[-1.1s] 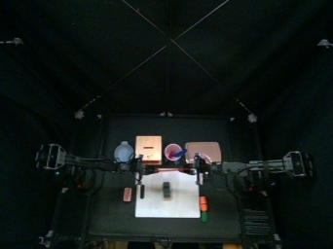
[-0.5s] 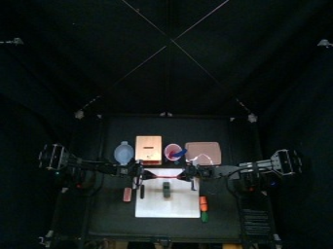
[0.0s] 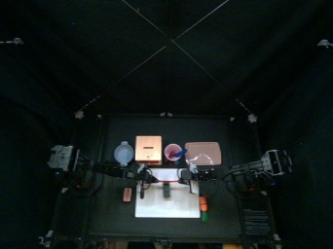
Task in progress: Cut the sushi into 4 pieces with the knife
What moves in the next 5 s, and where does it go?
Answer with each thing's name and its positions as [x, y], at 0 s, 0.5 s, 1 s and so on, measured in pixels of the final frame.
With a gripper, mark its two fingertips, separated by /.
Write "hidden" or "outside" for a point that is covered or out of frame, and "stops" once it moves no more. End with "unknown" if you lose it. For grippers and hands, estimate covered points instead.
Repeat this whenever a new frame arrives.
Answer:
red toy knife: [170, 181] [170, 184] [170, 185] [170, 186] [170, 184] [170, 181] [170, 188] stops
sushi piece with red filling: [166, 185] [166, 185] [166, 184] [165, 183] [165, 182] [165, 178] stops
left gripper: [159, 180]/[159, 182] [159, 182]/[159, 185] [159, 184]/[159, 186] [159, 185]/[159, 188] [159, 184]/[159, 186] [160, 181]/[160, 183] [159, 188]/[159, 190] stops
right gripper: [178, 180]/[178, 182] [177, 182]/[177, 185] [177, 184]/[177, 186] [177, 184]/[177, 187] [177, 183]/[177, 185] [176, 180]/[177, 182] [177, 187]/[178, 189] stops

